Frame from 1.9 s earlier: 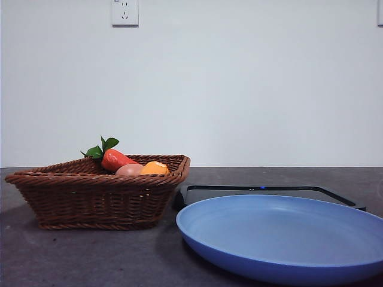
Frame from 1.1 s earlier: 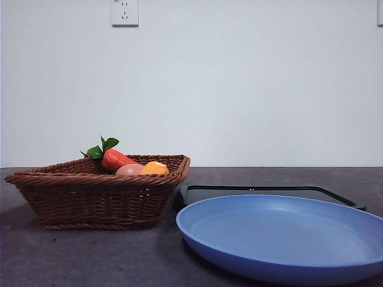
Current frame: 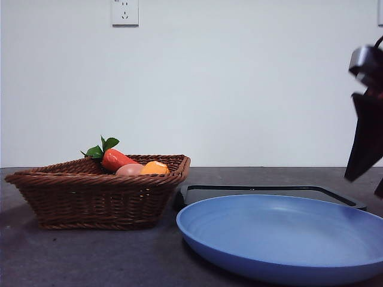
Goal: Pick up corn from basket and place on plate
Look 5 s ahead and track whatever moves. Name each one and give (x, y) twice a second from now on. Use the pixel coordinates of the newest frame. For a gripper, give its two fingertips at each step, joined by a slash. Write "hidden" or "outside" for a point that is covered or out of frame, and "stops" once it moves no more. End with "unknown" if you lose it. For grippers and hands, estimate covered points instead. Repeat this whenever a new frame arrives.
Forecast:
orange corn cob: (152, 175) (152, 175) (152, 175) (152, 175) (152, 175) (152, 175) (166, 158) (220, 94) (255, 107) (277, 123) (280, 138)
blue plate: (286, 239) (286, 238) (298, 228) (329, 126) (329, 120) (329, 119) (323, 122) (301, 134) (292, 138) (291, 136) (277, 144)
left gripper: outside outside outside (79, 121)/(113, 101) (125, 166)/(158, 155) (136, 181)/(166, 177) (153, 163)/(181, 156) (201, 102)/(239, 83) (237, 112)/(277, 95) (253, 105)/(291, 78) (255, 64)/(290, 27)
right gripper: (348, 179)/(377, 196) (346, 224)/(366, 232) (362, 211)/(369, 218) outside outside outside outside (357, 134)/(363, 140) (355, 134)/(361, 140) (353, 131)/(359, 137) (334, 139)/(340, 143)

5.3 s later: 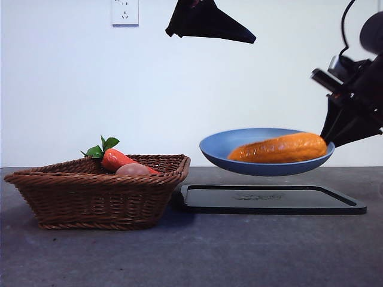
orange corn cob: (278, 149) (273, 181) stops
blue plate: (267, 152) (263, 187) stops
left gripper: (254, 40)/(287, 0) (254, 41)/(287, 0) (252, 45)/(286, 0) (231, 59)/(264, 17) (221, 59)/(240, 37) (204, 47)/(209, 43) (152, 4)/(156, 1) outside outside outside outside
right gripper: (320, 145)/(327, 148) (315, 181)/(322, 184) (322, 154)/(338, 162) (341, 52)/(359, 67) (347, 33)/(358, 43) (344, 34)/(349, 38) (321, 18)/(326, 23) (308, 3)/(312, 7) (305, 0)/(309, 1) stops

